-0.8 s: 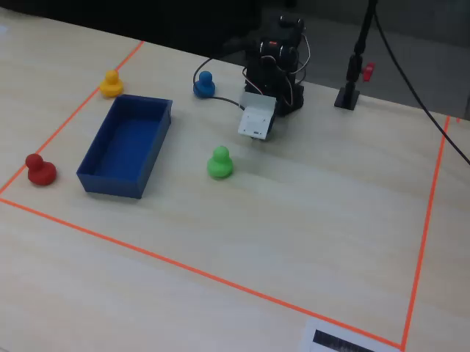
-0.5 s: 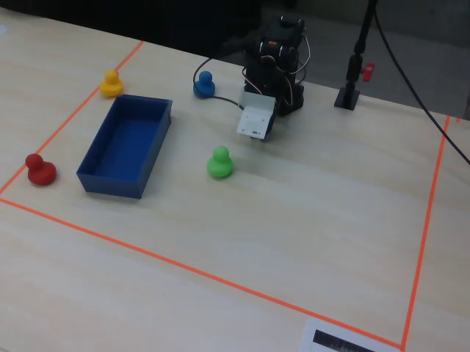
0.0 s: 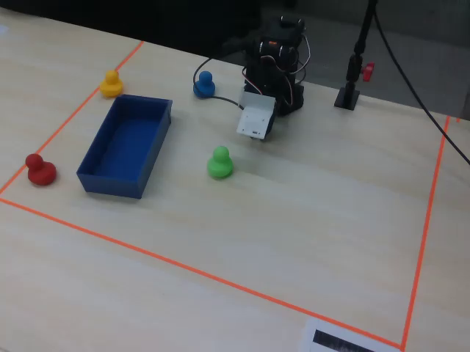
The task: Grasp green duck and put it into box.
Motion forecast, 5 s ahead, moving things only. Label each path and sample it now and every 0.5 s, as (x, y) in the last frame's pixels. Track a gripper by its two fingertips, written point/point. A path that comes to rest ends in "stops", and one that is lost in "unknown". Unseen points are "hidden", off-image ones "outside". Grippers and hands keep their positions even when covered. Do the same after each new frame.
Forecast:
green rubber duck: (220, 163) (220, 163) (220, 163) (220, 163) (220, 163) (220, 163) (220, 163) (220, 163) (222, 163) (217, 161) (171, 151)
gripper: (254, 139)/(258, 139) (254, 139)/(258, 139) (254, 139)/(258, 139) (254, 139)/(257, 139) (241, 130)/(257, 135) (213, 149)/(240, 160) (203, 164)/(228, 174) (206, 161)/(231, 172) (209, 164)/(234, 174) (210, 166)/(227, 174) (188, 159)/(191, 161)

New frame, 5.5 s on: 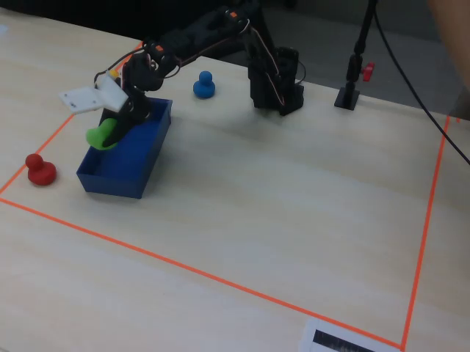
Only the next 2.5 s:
green rubber duck: (103, 135) (112, 149) (118, 158) stops
gripper: (102, 143)/(104, 146) (112, 158)/(114, 161) (114, 147)/(127, 165) (172, 131)/(173, 131) (247, 145)/(247, 145) (258, 140)/(258, 140)

